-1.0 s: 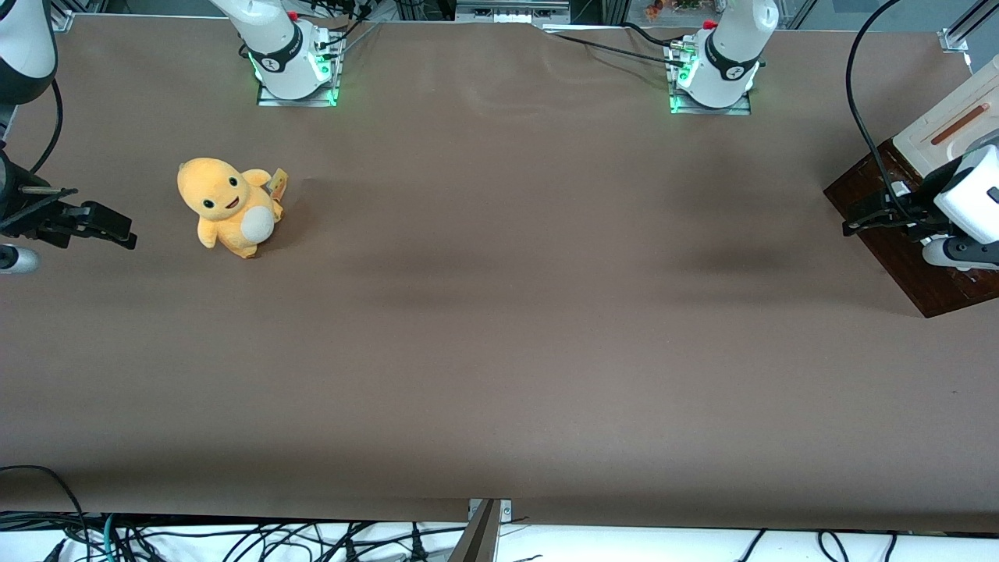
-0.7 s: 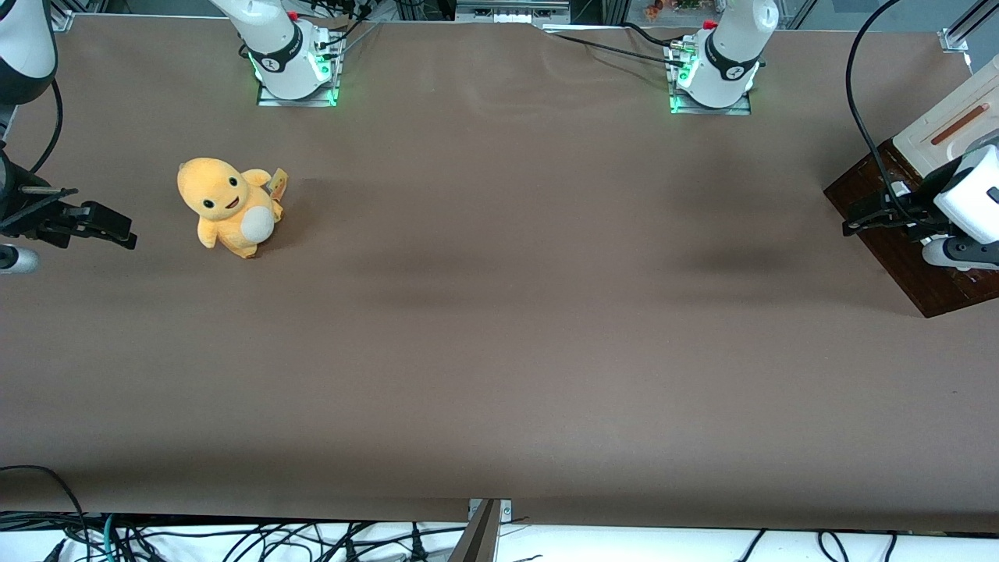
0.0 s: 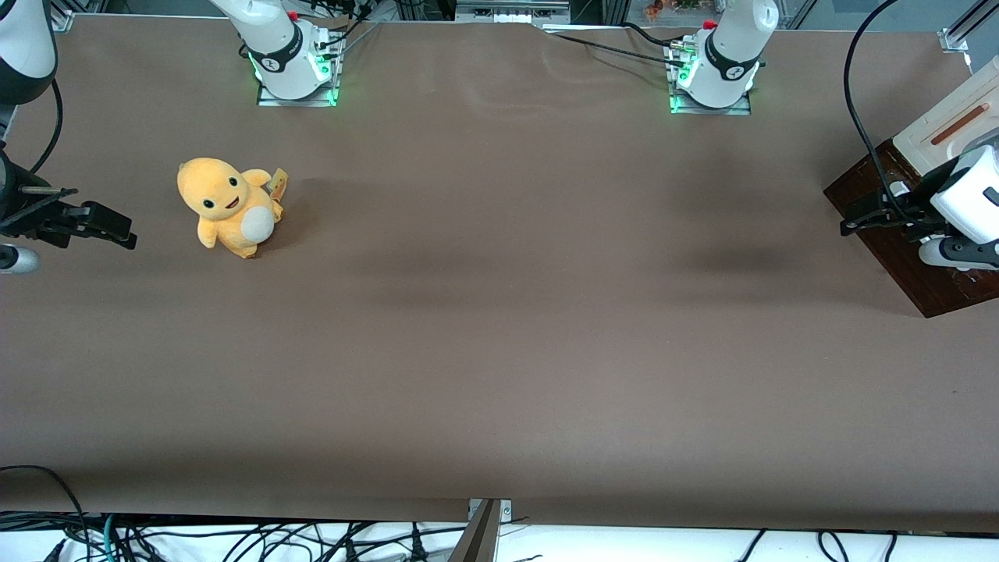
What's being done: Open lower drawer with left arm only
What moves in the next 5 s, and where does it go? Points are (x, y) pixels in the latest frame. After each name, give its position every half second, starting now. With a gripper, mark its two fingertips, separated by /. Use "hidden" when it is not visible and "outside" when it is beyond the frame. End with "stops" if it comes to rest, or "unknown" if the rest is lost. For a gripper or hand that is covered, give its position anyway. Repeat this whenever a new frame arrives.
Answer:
gripper: (843, 230)/(904, 234) (842, 229)/(903, 234) (842, 229)/(903, 233) (839, 228)/(900, 232) (826, 237)/(883, 241) (833, 248)/(889, 245) (870, 244)/(927, 242) (901, 246)/(956, 244) (917, 244)/(948, 244) (929, 244)/(947, 243) (920, 248)/(938, 248)

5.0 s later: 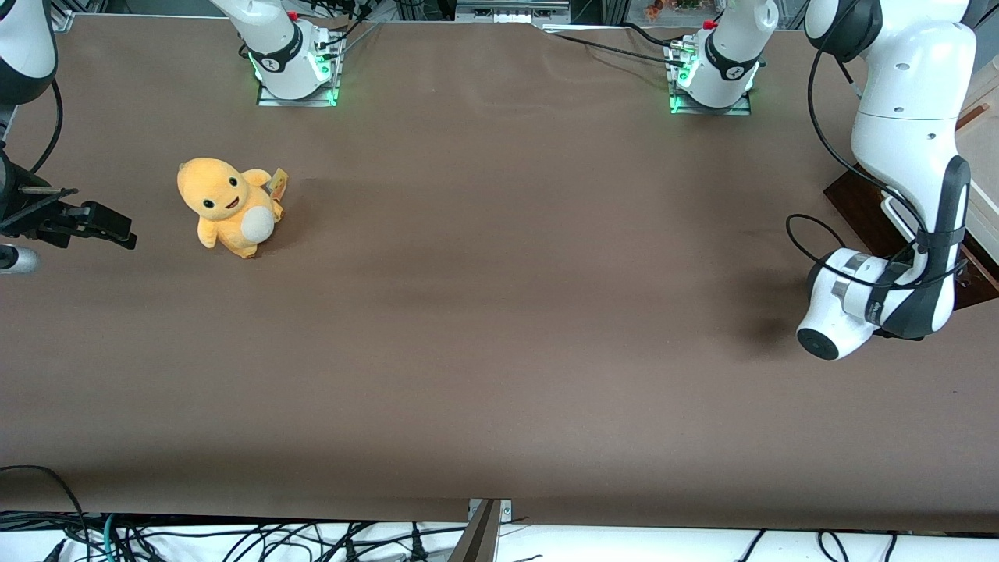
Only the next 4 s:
lower wooden drawer with white handle: (946, 222) (935, 226) (930, 229) (924, 232) stops
gripper: (920, 248)/(937, 249) (907, 254)/(924, 254) (900, 257)/(917, 258) (891, 261)/(909, 262) (850, 275)/(901, 276) (805, 294)/(857, 281) (830, 306)/(877, 287) (878, 262)/(936, 263) (868, 230)/(932, 238)

